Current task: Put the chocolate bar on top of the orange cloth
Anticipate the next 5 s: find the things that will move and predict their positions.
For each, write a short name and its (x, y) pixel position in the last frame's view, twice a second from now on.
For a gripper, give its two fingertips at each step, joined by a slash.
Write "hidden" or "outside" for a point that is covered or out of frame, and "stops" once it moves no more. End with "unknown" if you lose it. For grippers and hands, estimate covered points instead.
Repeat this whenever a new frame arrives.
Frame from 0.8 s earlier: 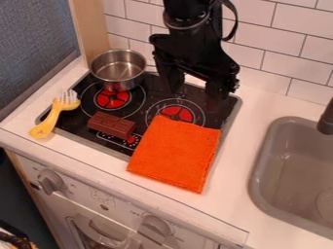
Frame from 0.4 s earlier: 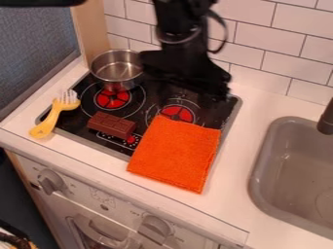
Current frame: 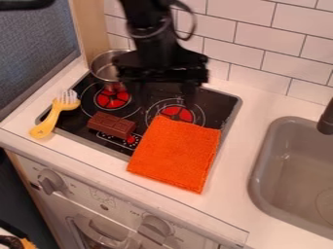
brown chocolate bar: (111, 125) (111, 125) (111, 125) (111, 125) (111, 125) (115, 122) (119, 118) (120, 117) (133, 106) (149, 93) (181, 133)
black robot gripper: (140, 105)/(189, 104) (114, 100)/(157, 85) (94, 108)/(132, 88) (99, 121)/(129, 97) (106, 132)/(130, 105) (108, 134)/(134, 113) (112, 132)/(135, 115) (114, 132)/(135, 116) (127, 122)/(147, 106) (143, 108)/(162, 94) (174, 147)/(195, 134)

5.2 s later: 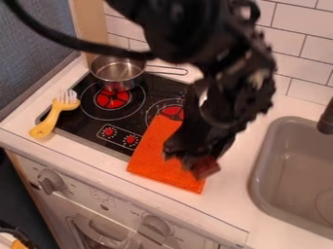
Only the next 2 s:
brown chocolate bar: (196, 154) (183, 161) stops
black robot gripper: (187, 168)/(209, 155) (175, 174)/(199, 163) (169, 176)/(202, 165) (161, 160)/(201, 148) (156, 145)/(199, 130)

